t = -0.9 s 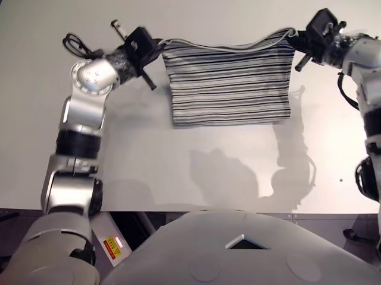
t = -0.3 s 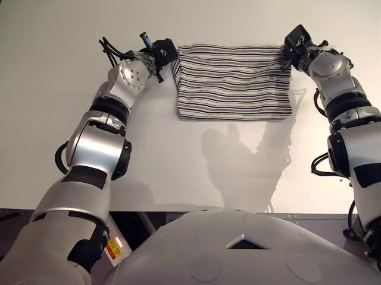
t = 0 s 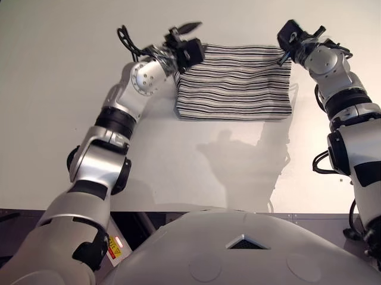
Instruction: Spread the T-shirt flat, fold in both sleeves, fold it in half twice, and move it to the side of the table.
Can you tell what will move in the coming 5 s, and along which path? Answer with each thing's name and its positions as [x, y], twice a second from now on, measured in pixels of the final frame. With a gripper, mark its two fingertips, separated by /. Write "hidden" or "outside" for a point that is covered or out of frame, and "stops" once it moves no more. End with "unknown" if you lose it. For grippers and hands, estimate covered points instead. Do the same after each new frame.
striped T-shirt: [233, 83] [233, 99] [191, 112] [191, 112] [191, 112] [191, 112] [191, 112] [191, 112] [199, 123] [207, 127] [211, 120]
left gripper: [202, 23]/[207, 47] [204, 88]/[202, 96] [171, 80]/[168, 83] [166, 117]/[165, 127] [161, 154]/[161, 172] [164, 156]/[164, 167] [167, 158]/[166, 163] [169, 159]/[168, 161] [172, 162]/[171, 164] [171, 145]/[173, 150] [166, 114]/[174, 123]
right gripper: [279, 43]/[279, 58] [264, 90]/[267, 99] [222, 140]/[226, 149] [255, 120]/[253, 132] [288, 100]/[281, 115] [264, 116]/[264, 129] [240, 133]/[246, 143] [228, 141]/[233, 145] [238, 151]/[239, 153] [245, 139]/[245, 143] [245, 107]/[242, 114]

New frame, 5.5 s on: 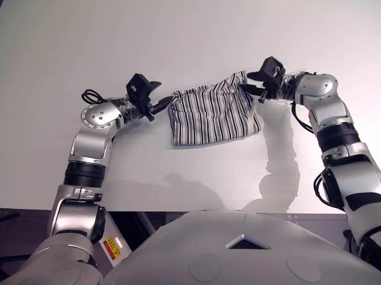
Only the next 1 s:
striped T-shirt: [214, 113] [284, 100] [353, 87]
left gripper: [162, 83]/[174, 96] [134, 49]/[160, 67] [107, 15]/[145, 38]
right gripper: [246, 75]/[239, 85] [298, 81]/[293, 90] [349, 87]/[347, 95]

